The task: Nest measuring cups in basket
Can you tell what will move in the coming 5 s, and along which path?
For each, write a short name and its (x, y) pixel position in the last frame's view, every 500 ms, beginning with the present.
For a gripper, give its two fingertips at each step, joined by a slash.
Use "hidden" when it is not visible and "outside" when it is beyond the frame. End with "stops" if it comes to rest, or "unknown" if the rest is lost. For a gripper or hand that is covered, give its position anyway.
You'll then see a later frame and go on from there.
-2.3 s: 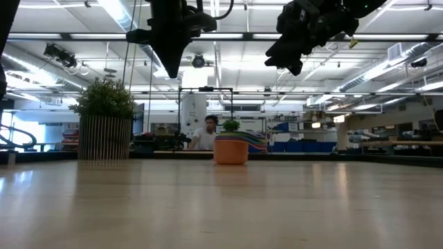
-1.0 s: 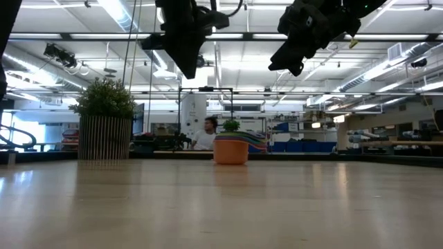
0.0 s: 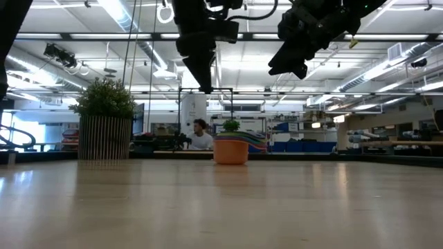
robot's left gripper: (209, 93)/(209, 93) (216, 91)/(214, 92) (217, 93)/(219, 93) (222, 93)/(225, 91) (221, 93)/(226, 91) (210, 96)/(215, 94) (199, 98)/(199, 98) (192, 93)/(192, 93) (186, 89)/(186, 89) stops
robot's right gripper: (269, 65)/(269, 72) (270, 62)/(270, 69) (272, 58)/(271, 65) (271, 61)/(272, 68) (280, 70)/(280, 77) (280, 70)/(280, 76) (280, 74)/(280, 74) (262, 94)/(262, 97) (260, 99)/(260, 104) (256, 91)/(255, 99) (255, 93)/(255, 101)

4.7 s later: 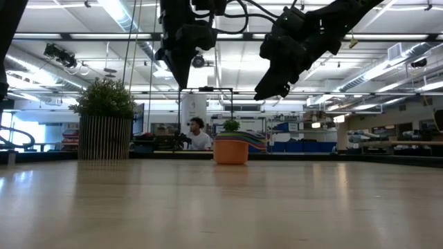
robot's left gripper: (184, 88)/(184, 88) (183, 88)/(183, 88) (191, 84)/(191, 84) (188, 72)/(188, 72) (177, 21)/(177, 21) (171, 41)/(171, 41) (191, 53)/(191, 53) (192, 74)/(192, 74) (195, 83)/(195, 83) (198, 84)/(198, 84) (200, 96)/(200, 96)
robot's right gripper: (255, 90)/(255, 98) (257, 94)/(259, 104) (259, 91)/(263, 105) (263, 90)/(265, 105) (262, 90)/(265, 104) (261, 89)/(263, 103) (262, 90)/(264, 104) (267, 93)/(269, 107) (266, 94)/(269, 108) (266, 93)/(269, 107) (258, 89)/(263, 104)

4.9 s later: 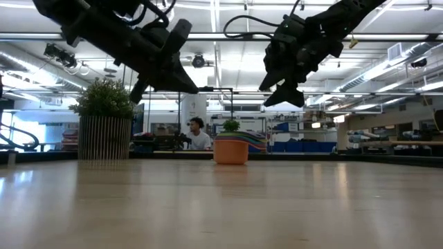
robot's left gripper: (199, 90)/(199, 90) (203, 95)/(204, 95) (204, 95)/(204, 95) (205, 94)/(205, 94) (205, 94)/(205, 94) (203, 98)/(203, 98) (201, 101)/(201, 101) (199, 103)/(199, 103) (198, 109)/(198, 109) (197, 115)/(197, 115) (192, 119)/(192, 119)
robot's right gripper: (260, 89)/(264, 104) (256, 93)/(261, 105) (255, 97)/(263, 113) (252, 130)/(262, 144) (244, 127)/(251, 145) (239, 126)/(246, 143) (243, 118)/(247, 136) (268, 134)/(269, 137) (281, 118)/(281, 118) (291, 115)/(291, 115) (291, 115)/(291, 115)

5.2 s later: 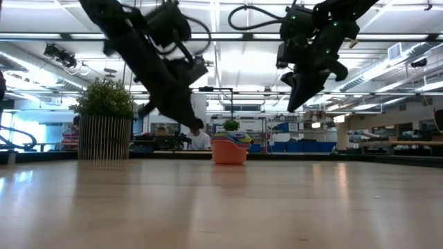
robot's left gripper: (197, 127)/(197, 127) (222, 142)/(222, 142) (259, 145)/(259, 145) (223, 123)/(223, 123) (162, 109)/(162, 109) (126, 100)/(126, 100) (113, 105)/(112, 105) (108, 97)/(108, 97) (109, 96)/(108, 95) (109, 96)/(108, 95) (112, 94)/(112, 93)
robot's right gripper: (290, 111)/(290, 111) (288, 92)/(288, 92) (289, 92)/(289, 92) (291, 94)/(291, 94) (286, 88)/(286, 88) (272, 90)/(271, 90) (247, 94)/(247, 94) (245, 91)/(245, 91) (244, 90)/(244, 90) (245, 89)/(243, 91) (235, 100)/(234, 100)

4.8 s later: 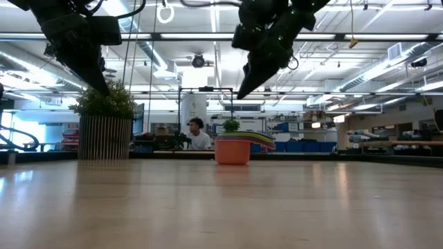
robot's left gripper: (109, 96)/(109, 95) (116, 91)/(116, 91) (119, 89)/(119, 89) (119, 89)/(119, 88) (119, 89)/(119, 88) (123, 86)/(123, 86) stops
robot's right gripper: (241, 94)/(239, 96) (233, 102)/(233, 102) (226, 95)/(226, 97) (230, 116)/(228, 118) (236, 125)/(232, 125) (238, 140)/(235, 139) (238, 144)/(234, 143) (240, 146)/(235, 144) (237, 147)/(234, 142) stops

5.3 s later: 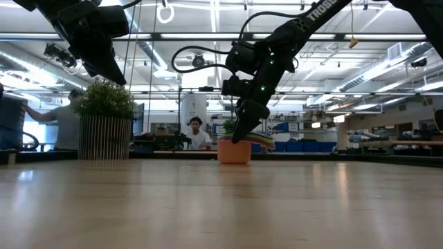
robot's right gripper: (234, 144)/(234, 142) (233, 141)/(232, 141) (232, 142)/(232, 141) (236, 143)/(234, 141) (245, 145)/(241, 140) (247, 149)/(240, 143) (243, 155)/(236, 149) (240, 154)/(235, 148) (237, 152)/(233, 149) (234, 150)/(232, 148) (234, 146)/(233, 145)

